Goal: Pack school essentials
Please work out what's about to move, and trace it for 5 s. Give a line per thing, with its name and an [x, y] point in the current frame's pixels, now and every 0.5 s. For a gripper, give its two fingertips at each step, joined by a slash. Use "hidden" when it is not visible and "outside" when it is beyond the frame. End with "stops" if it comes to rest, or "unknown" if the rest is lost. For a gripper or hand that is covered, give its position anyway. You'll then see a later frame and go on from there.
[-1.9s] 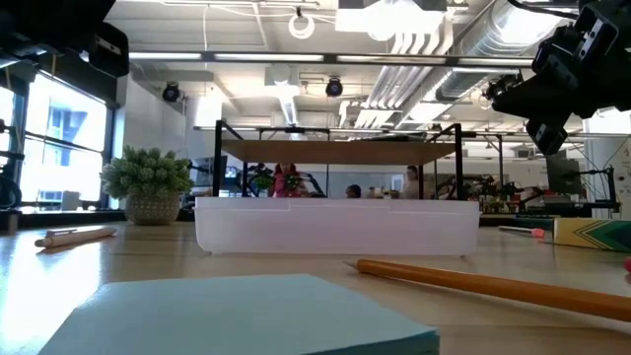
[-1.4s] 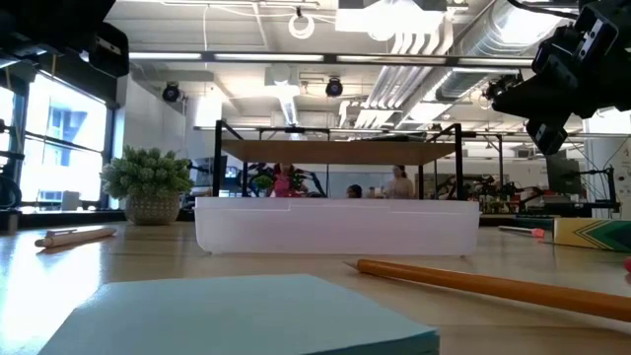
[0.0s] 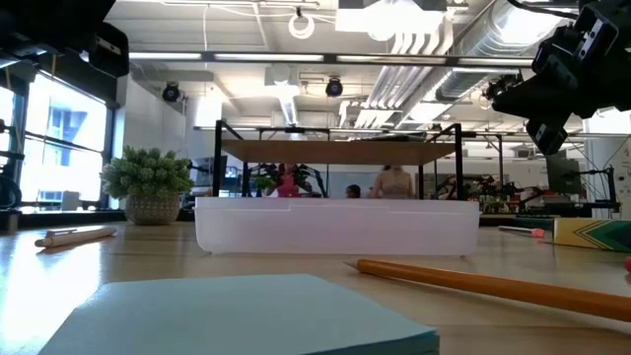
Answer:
robot's right gripper: [492, 107]/[492, 109] [492, 106]/[492, 109] [490, 82]/[487, 94] [492, 41]/[490, 62] [510, 99]/[520, 112] [518, 143]/[534, 152] [522, 173]/[542, 178] [525, 197]/[548, 198] [521, 222]/[544, 221] [526, 239]/[548, 237] [534, 241]/[541, 240]

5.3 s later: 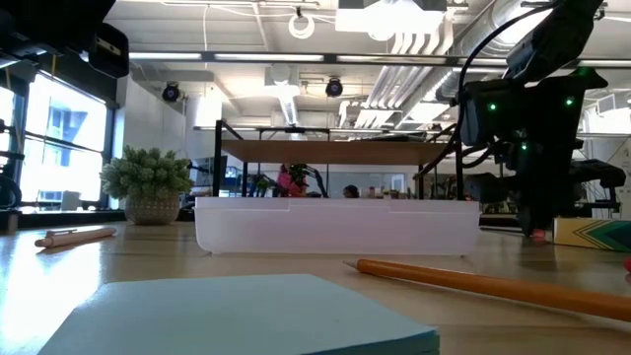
dark pencil with pink eraser: [514, 231] [523, 220] [526, 194] [503, 155] [463, 116] [413, 65] [383, 78] [366, 133] [350, 188] [345, 238] [345, 244]
robot's left gripper: outside outside outside outside outside outside outside outside outside outside [145, 38]/[134, 21]
robot's right gripper: [538, 240]/[540, 240] [546, 230]/[548, 230] [539, 197]/[541, 197] [518, 161]/[520, 161] [472, 123]/[473, 124] [422, 51]/[423, 53] [405, 80]/[405, 82] [393, 120]/[393, 121] [406, 190]/[407, 190] [393, 189]/[399, 192] [389, 107]/[396, 115]

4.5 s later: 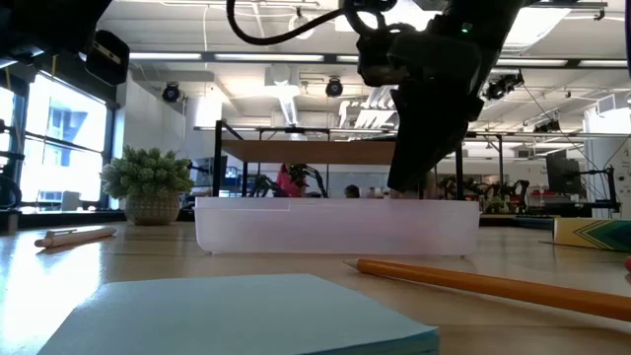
pale pink pen: [77, 236] [77, 236] [77, 236] [77, 236] [77, 236] [77, 236] [77, 236] [71, 237] [63, 238] [71, 236] [117, 184]
robot's left gripper: outside [145, 38]/[134, 21] [172, 40]/[169, 23] [191, 28]/[193, 13] [157, 105]/[164, 93] [106, 172]/[120, 165] [71, 206]/[88, 202] [56, 236]/[74, 235] [42, 247]/[49, 247] [47, 240]/[48, 240] [103, 185]/[103, 185]
robot's right gripper: [393, 189]/[399, 192] [389, 107]/[396, 115] [412, 58]/[419, 66] [429, 68]/[435, 74] stops

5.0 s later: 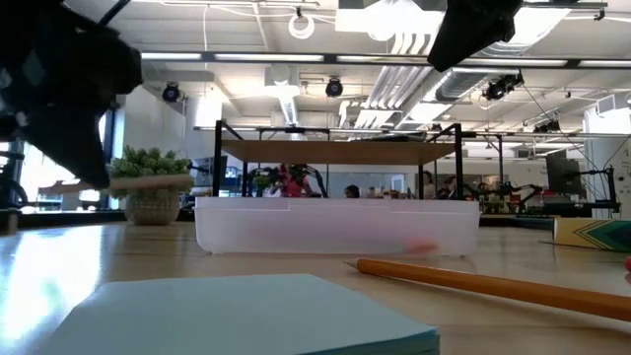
pale pink pen: [117, 184] [230, 94] [272, 109] [298, 162] [320, 240] stops
robot's left gripper: [103, 185]/[103, 185] [219, 95]/[219, 95] [253, 116]/[253, 115] [275, 164]/[275, 164] [283, 192]/[282, 187] [283, 106]/[278, 85] [260, 15]/outside [168, 73]/[140, 38] [154, 82]/[127, 50] stops
robot's right gripper: [429, 65]/[436, 72] [428, 65]/[436, 72] [429, 65]/[437, 73] [430, 65]/[439, 74] [435, 66]/[443, 75] [465, 43]/[469, 60] [502, 21]/[505, 44] [623, 68]/[619, 89] outside outside outside

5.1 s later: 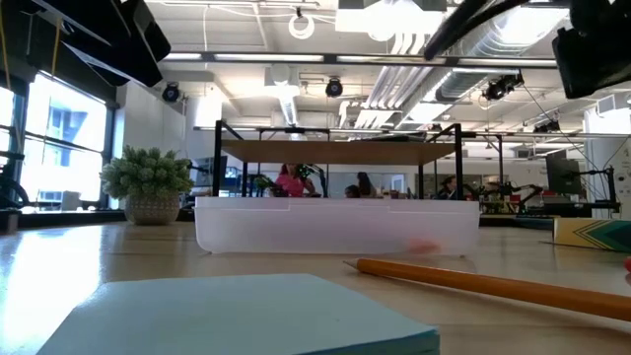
red-handled scissors: [629, 264] [629, 264] [629, 264] [628, 261] [623, 228] [596, 174] [444, 96] [339, 93] [327, 134] [325, 180] [321, 226]
robot's left gripper: [153, 82]/[125, 50] [153, 82]/[125, 50] [153, 82]/[125, 50] [151, 82]/[123, 49] [151, 82]/[123, 49] [145, 82]/[115, 47] [121, 107]/[86, 80] [119, 109]/[84, 81] [111, 108]/[72, 79] [105, 108]/[65, 77] [65, 107]/[11, 65]
robot's right gripper: outside outside outside outside outside outside [377, 64]/[381, 73] [284, 68]/[289, 73] [285, 113]/[290, 117] [289, 143]/[298, 148] [294, 96]/[308, 111]

